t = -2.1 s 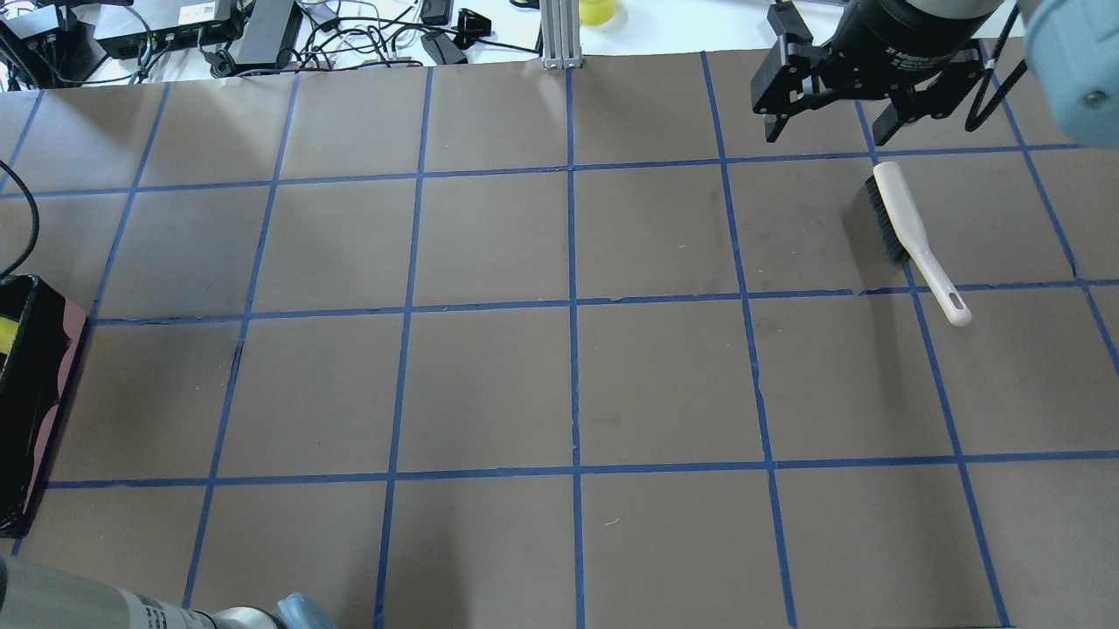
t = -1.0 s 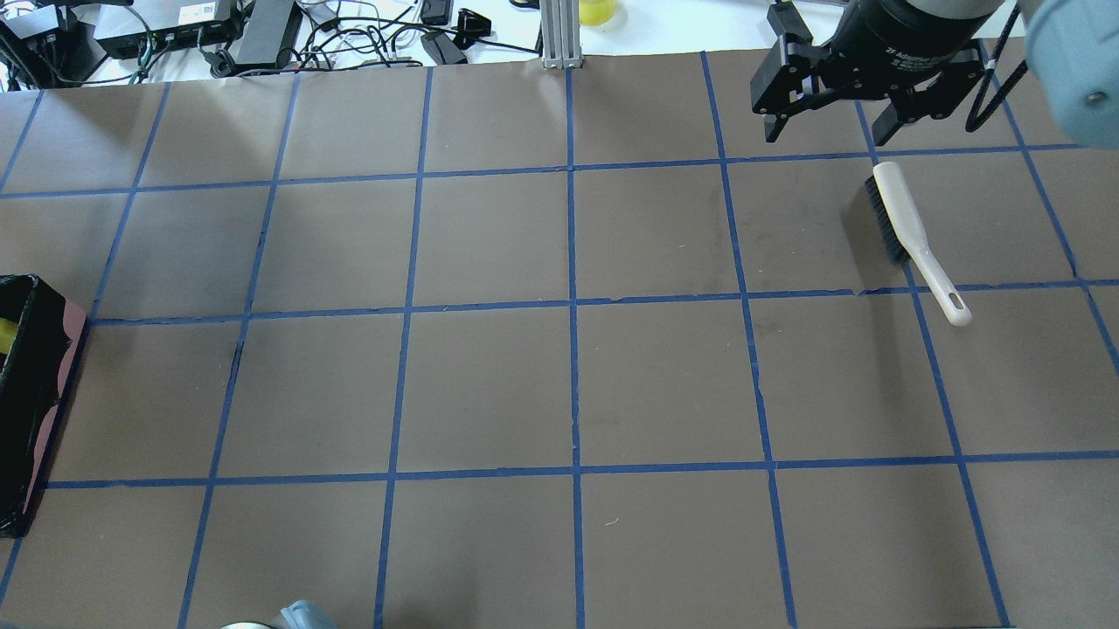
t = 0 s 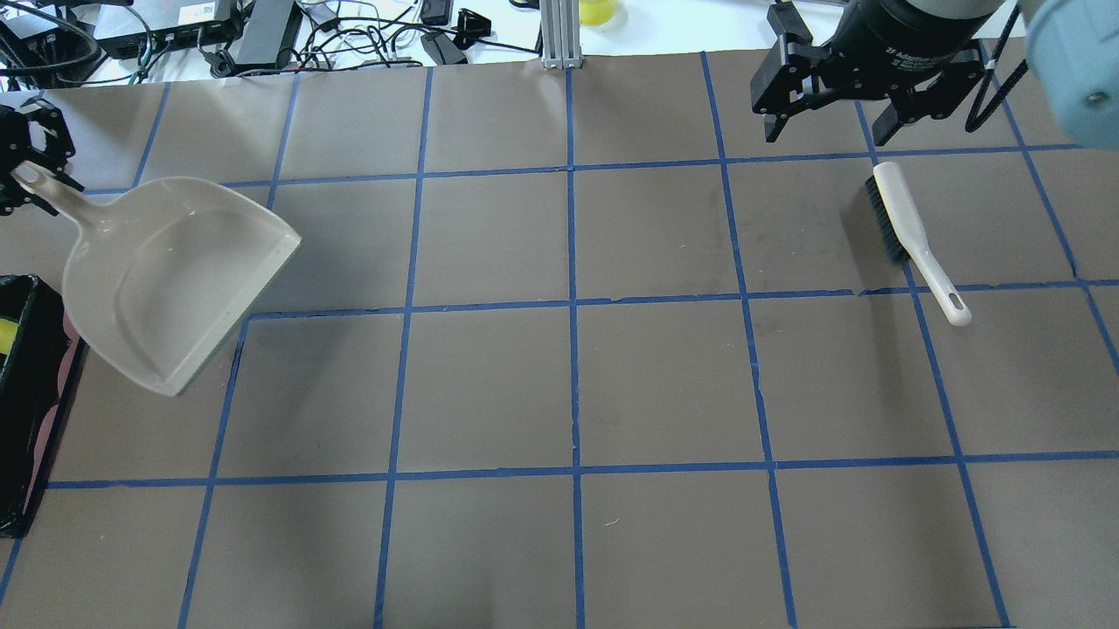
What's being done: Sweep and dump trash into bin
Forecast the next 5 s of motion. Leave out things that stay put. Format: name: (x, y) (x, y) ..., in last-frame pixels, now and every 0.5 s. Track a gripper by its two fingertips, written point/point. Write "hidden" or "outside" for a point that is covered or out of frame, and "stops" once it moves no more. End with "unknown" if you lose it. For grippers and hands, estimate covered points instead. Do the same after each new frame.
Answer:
beige dustpan: (171, 278) (279, 247) (325, 233) (361, 219) (367, 211) (379, 214) (383, 215) stops
robot's left gripper: (55, 210)/(76, 190) (181, 210)/(195, 189) (243, 210)/(253, 190) (259, 207)/(268, 187) (268, 202)/(277, 185) (285, 208)/(292, 192) (289, 209)/(296, 193) (295, 209)/(303, 193) stops

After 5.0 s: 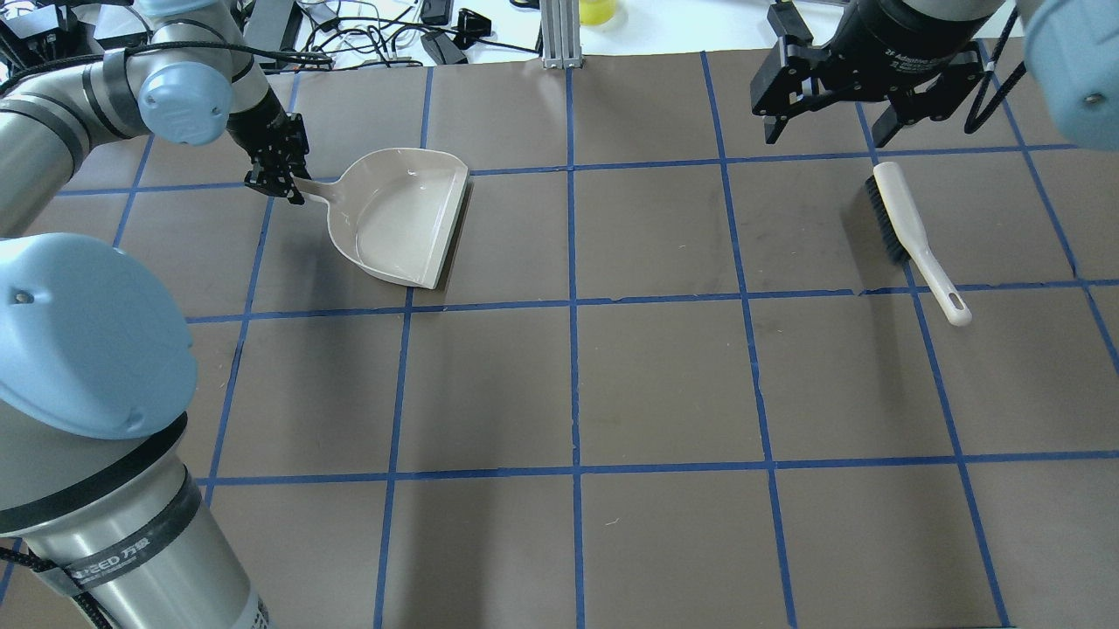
robot's left gripper: (300, 205)/(307, 189) (299, 210)/(310, 184) (294, 210)/(317, 168) (285, 168)/(330, 122) (248, 140)/(312, 104) (199, 180)/(279, 155) (203, 217)/(285, 194) (207, 204)/(293, 182) (223, 192)/(311, 174) (254, 196)/(342, 180) (252, 196)/(341, 181)
robot's right gripper: (772, 135)/(871, 139) (775, 137)/(874, 140) (777, 146)/(876, 149) (779, 150)/(879, 153) (790, 168)/(896, 172) (799, 189)/(909, 194) stops

